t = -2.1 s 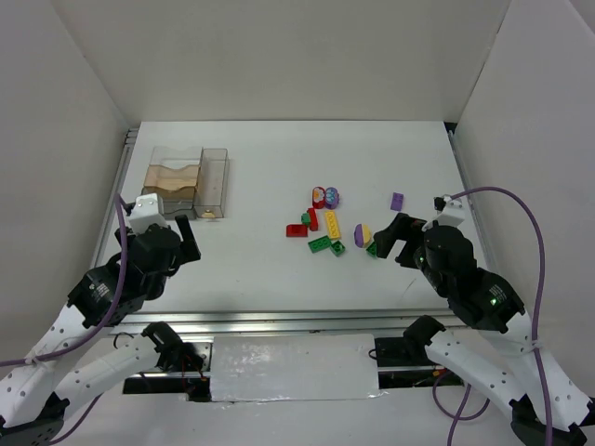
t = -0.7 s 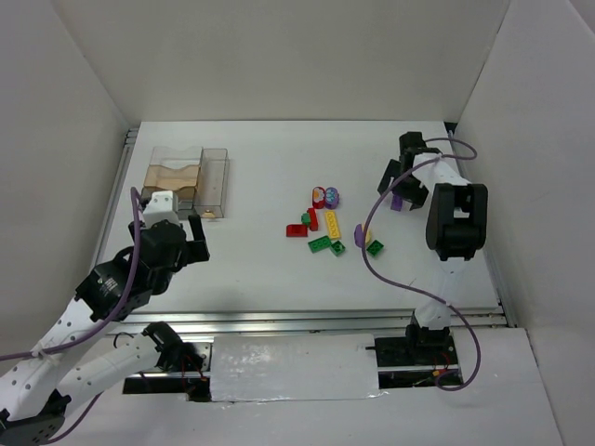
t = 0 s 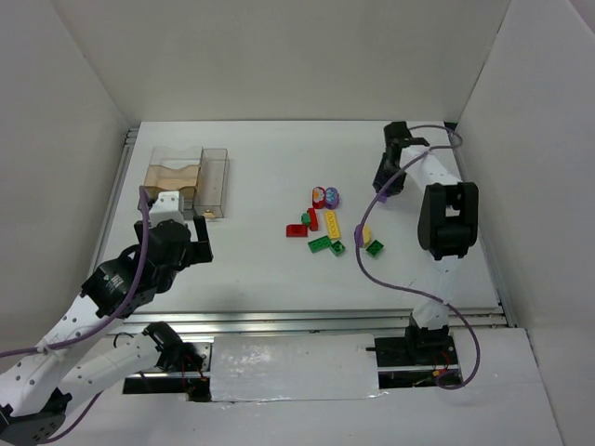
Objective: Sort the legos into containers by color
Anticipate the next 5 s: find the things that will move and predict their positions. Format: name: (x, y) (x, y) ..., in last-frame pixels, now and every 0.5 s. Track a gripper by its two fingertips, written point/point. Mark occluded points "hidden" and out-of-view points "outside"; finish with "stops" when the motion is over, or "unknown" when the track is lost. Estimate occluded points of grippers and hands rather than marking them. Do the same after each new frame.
purple rectangular brick: (384, 194) (276, 176) (207, 180) (208, 183) (210, 189) stops
plain purple rounded brick: (359, 236) hidden hidden hidden (359, 236) (359, 236) (359, 236) (338, 235) (287, 238) (261, 257) hidden
yellow rounded brick: (365, 235) hidden hidden hidden (365, 235) (365, 235) (365, 235) (363, 234) hidden hidden (265, 249)
robot's left gripper: (170, 241)/(207, 238) (148, 243)/(186, 234) (148, 242)/(186, 233) (147, 243)/(185, 233) (150, 242)/(187, 234) (156, 242)/(193, 235) (157, 242)/(194, 235) (161, 241)/(198, 235) (211, 231)/(241, 228) (243, 243)/(264, 239) (260, 245)/(267, 244)
robot's right gripper: (378, 190)/(388, 194) (241, 166)/(251, 168) (203, 176)/(211, 179) (197, 168)/(221, 172) (295, 167)/(327, 171) (346, 224)/(375, 229) (353, 232)/(373, 235) (351, 228)/(366, 230) (285, 241)/(301, 234) (261, 259)/(276, 250) (260, 252)/(276, 242)

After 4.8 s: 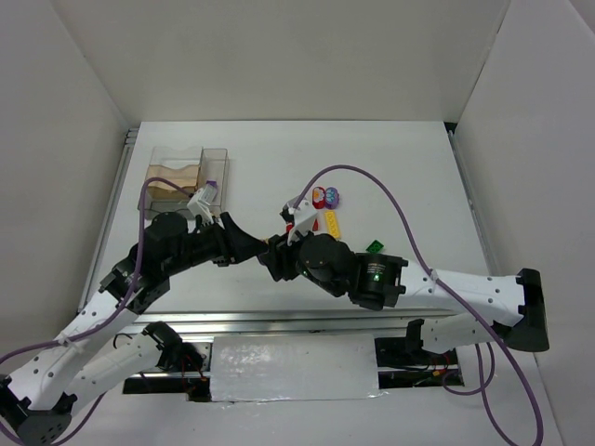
plain purple rounded brick: hidden (258, 251) (260, 269) (261, 276) (250, 250) (209, 193) (211, 167) (217, 178) hidden hidden hidden
yellow rounded brick: (265, 249) (266, 248) (268, 266) (272, 272) (291, 254) (307, 233) (308, 238) (303, 243) (293, 249) (281, 255) (277, 246)
robot's left gripper: (257, 246)/(268, 244) (257, 244)/(265, 245) (256, 256)/(259, 264) (262, 265)/(263, 276) (248, 241)/(255, 249) (192, 180)/(205, 174) (204, 156)/(216, 154) (193, 166)/(222, 159) (260, 191)/(274, 210) (277, 222)/(284, 239) (279, 232)/(280, 245)
robot's right gripper: (260, 253)/(276, 243) (246, 262)/(275, 241) (290, 277)/(297, 250) (269, 283)/(269, 276) (293, 261)/(295, 250) (302, 241)/(309, 236) (303, 250)/(309, 244) (299, 253)/(305, 247) (289, 258)/(292, 252) (277, 266)/(277, 258) (275, 255)/(276, 247)

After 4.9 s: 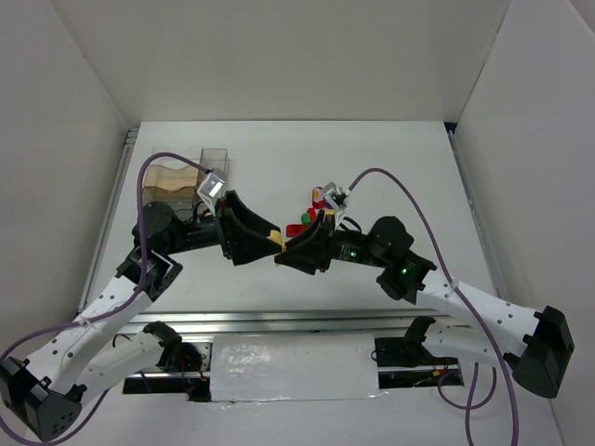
yellow rounded brick: (277, 246) (267, 242) (216, 222) (165, 202) (171, 203) (175, 206) (175, 206) (175, 206) (175, 206) hidden (175, 206)
long yellow plate: (333, 224) (333, 224) (333, 224) (333, 224) hidden hidden (333, 224) (336, 224) (341, 219) (315, 217) (300, 228)
robot's left gripper: (279, 230)/(281, 246) (277, 229)/(280, 236) (157, 200)/(166, 189) (152, 201)/(158, 190) (153, 203)/(164, 177) (164, 170)/(187, 150) (169, 215)/(199, 208) (172, 224)/(202, 218) (185, 223)/(212, 219) (284, 237)/(287, 255) (303, 227)/(305, 250)
robot's right gripper: (275, 256)/(277, 248) (271, 259)/(277, 238) (303, 230)/(324, 224) (300, 240)/(321, 233) (296, 245)/(317, 237) (302, 213)/(331, 214) (323, 217)/(349, 218) (328, 224)/(345, 224) (339, 218)/(349, 218) (306, 202)/(311, 199) (295, 233)/(295, 226)

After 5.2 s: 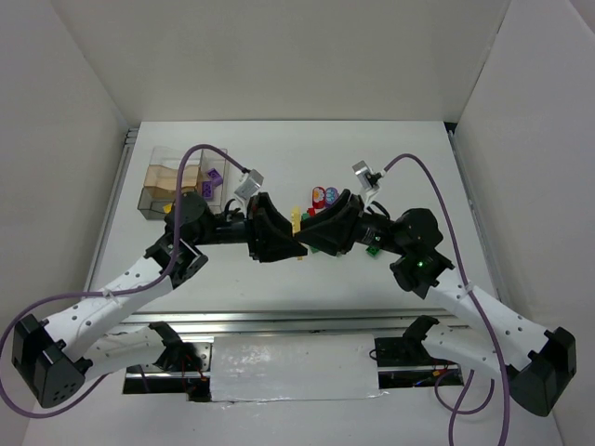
long yellow plate: (297, 233) (221, 166) (162, 186) (167, 197) (165, 203) (165, 203) (165, 203) hidden hidden (165, 203) (165, 203)
red printed oval brick: (318, 198) (318, 198) (318, 198) (318, 198) hidden (318, 198) (318, 198) (306, 197) (283, 214) hidden hidden
purple oval brick with blue print: (332, 198) (332, 198) (332, 198) (332, 198) (332, 198) (332, 198) (332, 198) hidden (284, 218) stops
robot's left gripper: (307, 237)/(307, 249) (226, 177)/(237, 174) (159, 192)/(166, 182) (163, 206)/(173, 186) (154, 191)/(171, 165) (167, 213)/(197, 203) (175, 226)/(204, 217) (185, 223)/(212, 215) (242, 200)/(256, 193) (273, 218)/(283, 216) (277, 219)/(282, 219)
robot's right gripper: (294, 232)/(294, 225) (328, 197)/(345, 193) (327, 207)/(349, 208) (320, 212)/(343, 212) (310, 189)/(339, 195) (316, 187)/(344, 190) (313, 198)/(341, 199) (319, 201)/(345, 201) (270, 232)/(295, 210) (266, 234)/(291, 212) (265, 230)/(293, 207)

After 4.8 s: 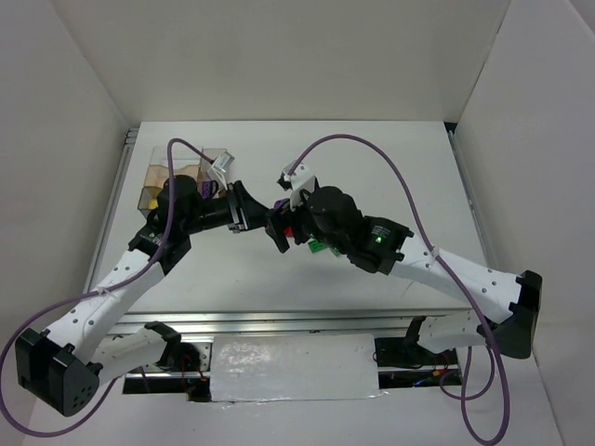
red printed oval brick: hidden (272, 234) (270, 244) (252, 233) (205, 187) (170, 165) (166, 168) (174, 182) stops
purple oval brick with blue print: (284, 211) (288, 221) (287, 234) (298, 225) (321, 198) (326, 210) (321, 216) (280, 207) (224, 181) (210, 181) (216, 188)
robot's left gripper: (276, 218)/(282, 217) (272, 223)/(279, 227) (272, 243)/(272, 255) (266, 225)/(270, 234) (191, 189)/(205, 185) (162, 162)/(172, 152) (156, 169)/(166, 158) (146, 180)/(164, 156) (141, 210)/(169, 191) (146, 229)/(176, 213) (152, 228)/(182, 214)
robot's right gripper: (266, 228)/(292, 206) (288, 249)/(309, 223) (293, 255)/(298, 226) (299, 226)/(302, 217) (318, 197)/(325, 195) (323, 210)/(330, 208) (320, 216)/(328, 213) (277, 204)/(286, 203) (207, 174)/(216, 176) (199, 169)/(219, 174) (242, 166)/(273, 170)

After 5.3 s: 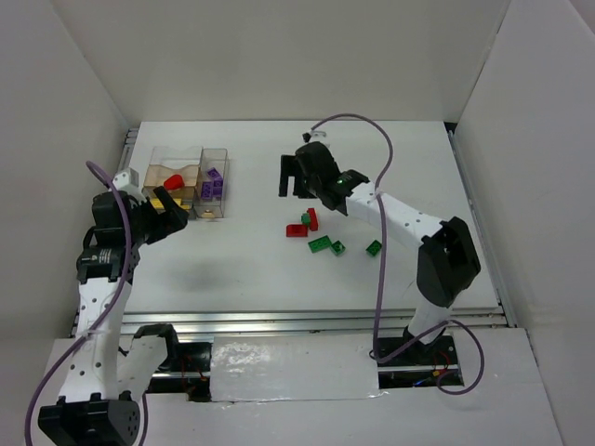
narrow red brick: (312, 219) (312, 219) (315, 218) (286, 218) (279, 231) (280, 230) (281, 233) (280, 239) (280, 251) (280, 254) (286, 250)
small green brick: (306, 219) (306, 219) (309, 219) (282, 225) (273, 240) (272, 239) hidden (274, 248) (273, 260) (273, 262) (276, 253)
robot's left gripper: (157, 225)/(187, 212) (163, 226)/(193, 215) (165, 226)/(194, 215) (223, 216)/(241, 206) (262, 224)/(276, 218) (277, 233)/(283, 231) (278, 234)/(284, 234) (279, 234)/(283, 239) (280, 245)/(280, 255) (279, 239)/(279, 256) (278, 240)/(277, 265)
robot's right gripper: (281, 185)/(310, 186) (296, 217)/(319, 214) (307, 213)/(320, 212) (278, 223)/(290, 214) (268, 242)/(280, 229) (267, 237)/(280, 226) (258, 247)/(283, 222) (289, 257)/(304, 229) (283, 267)/(285, 244) (281, 257)/(281, 248) (289, 253)/(290, 243)

